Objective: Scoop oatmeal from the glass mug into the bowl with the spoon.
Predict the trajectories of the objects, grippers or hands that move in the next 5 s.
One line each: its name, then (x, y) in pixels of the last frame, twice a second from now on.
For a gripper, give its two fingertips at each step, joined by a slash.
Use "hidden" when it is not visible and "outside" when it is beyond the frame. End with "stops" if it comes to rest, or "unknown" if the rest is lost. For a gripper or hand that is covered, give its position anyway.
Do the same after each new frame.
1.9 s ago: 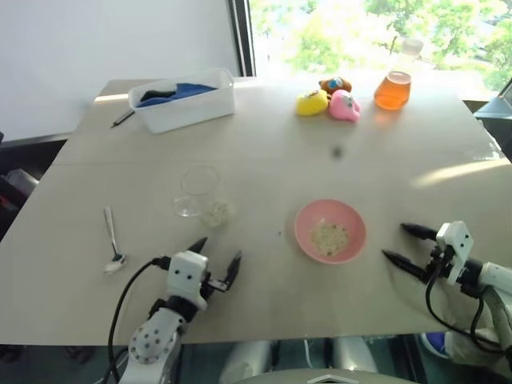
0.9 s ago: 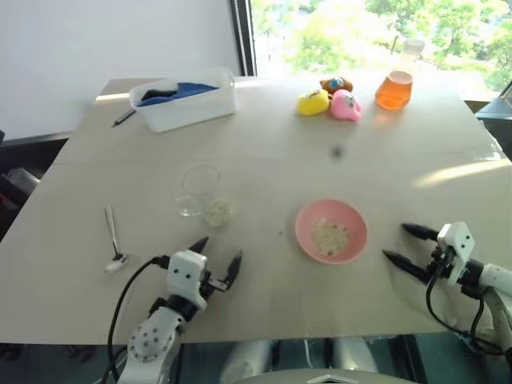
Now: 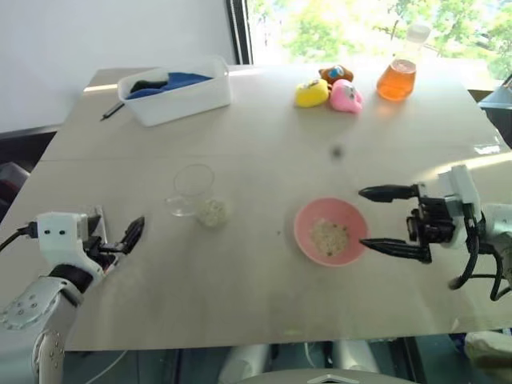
metal spoon: (106, 243) (104, 243) (104, 243) (110, 251) (110, 276) (166, 277) (236, 245) (261, 225) (263, 222) (263, 220) (266, 209)
glass mug: (198, 196) (197, 196) (194, 197) (191, 199) (190, 199) (192, 199) (192, 198) (191, 198) (187, 199) stops
left gripper: (99, 216)/(143, 217) (91, 226)/(138, 227) (86, 237)/(123, 234) (111, 251)/(121, 249) (110, 275)/(117, 274) (167, 274)/(172, 276) (235, 241)/(240, 245) (259, 221)/(264, 225) (262, 219)/(266, 223) (247, 216)/(259, 229) (166, 219)/(206, 231)
right gripper: (359, 241)/(358, 192) (350, 239)/(349, 191) (349, 237)/(348, 189) (347, 233)/(347, 186) (342, 231)/(343, 185) (330, 236)/(331, 192) (294, 222)/(305, 194) (267, 201)/(286, 190) (266, 193)/(279, 190) (271, 189)/(278, 188) (279, 177)/(285, 177)

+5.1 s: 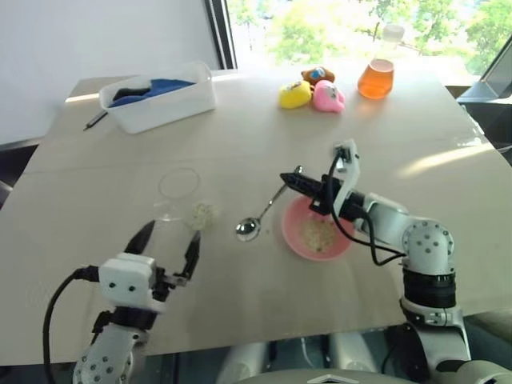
metal spoon: (266, 207) (267, 201) (274, 144) (227, 130) (220, 128) (217, 124) (221, 119) (219, 130) (225, 164) (233, 180) (245, 179)
glass mug: (186, 200) (186, 200) (186, 200) (186, 198) (186, 198) (187, 198) (189, 200) (194, 203) (210, 194) (221, 188) (238, 186)
left gripper: (154, 220)/(198, 231) (126, 214)/(170, 217) (127, 205)/(169, 208) (136, 199)/(174, 206) (141, 197)/(172, 204) (152, 194)/(173, 203) (159, 193)/(167, 199) (163, 188)/(169, 191) (182, 183)/(188, 187) (197, 173)/(203, 177) (210, 165)/(215, 169)
right gripper: (280, 175)/(286, 175) (280, 167)/(287, 167) (291, 108)/(299, 108) (242, 83)/(251, 84) (233, 82)/(242, 83) (230, 78)/(238, 79) (235, 75)/(243, 76) (230, 86)/(238, 86) (224, 135)/(230, 131) (228, 158)/(233, 154) (246, 153)/(252, 150)

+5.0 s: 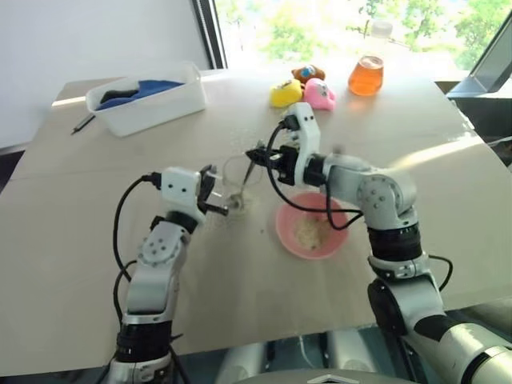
metal spoon: (245, 179) (263, 148) (284, 139) (298, 141) (313, 143) (331, 149) (339, 186) (342, 188) (328, 180) (295, 146) (274, 153)
glass mug: (238, 186) (246, 180) (255, 175) stops
left gripper: (210, 165)/(215, 169) (220, 160)/(225, 163) (230, 154)/(235, 158) (232, 154)/(237, 157) (234, 154)/(239, 157) (236, 154)/(241, 157) (236, 155)/(241, 158) (235, 156)/(240, 159) (238, 156)/(242, 159) (234, 159)/(239, 163) (233, 161)/(238, 164)
right gripper: (246, 153)/(252, 150) (271, 115)/(278, 114) (303, 104)/(310, 104) (320, 107)/(326, 107) (337, 109)/(343, 109) (357, 116)/(363, 116) (357, 152)/(363, 150) (340, 158)/(346, 154) (325, 152)/(330, 147) (303, 110)/(309, 107) (280, 97)/(294, 95)

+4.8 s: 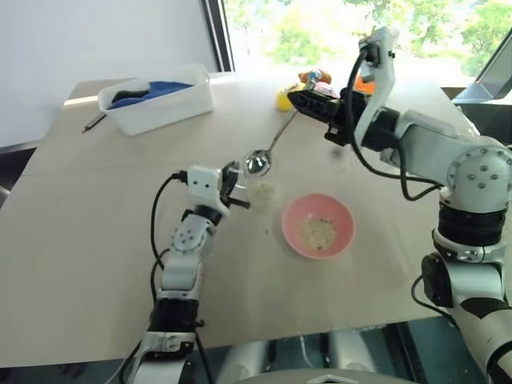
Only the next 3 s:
metal spoon: (278, 135) (267, 179) (252, 172) (264, 170) (265, 170) stops
left gripper: (233, 161)/(238, 164) (233, 161)/(238, 164) (216, 167)/(244, 179) (215, 168)/(244, 181) (208, 190)/(237, 203) (201, 213)/(231, 226) (197, 230)/(226, 244)
right gripper: (287, 95)/(294, 94) (268, 101)/(294, 96) (283, 86)/(308, 82) (290, 82)/(315, 79) (327, 131)/(349, 125) (364, 180)/(383, 171) (385, 218)/(402, 206)

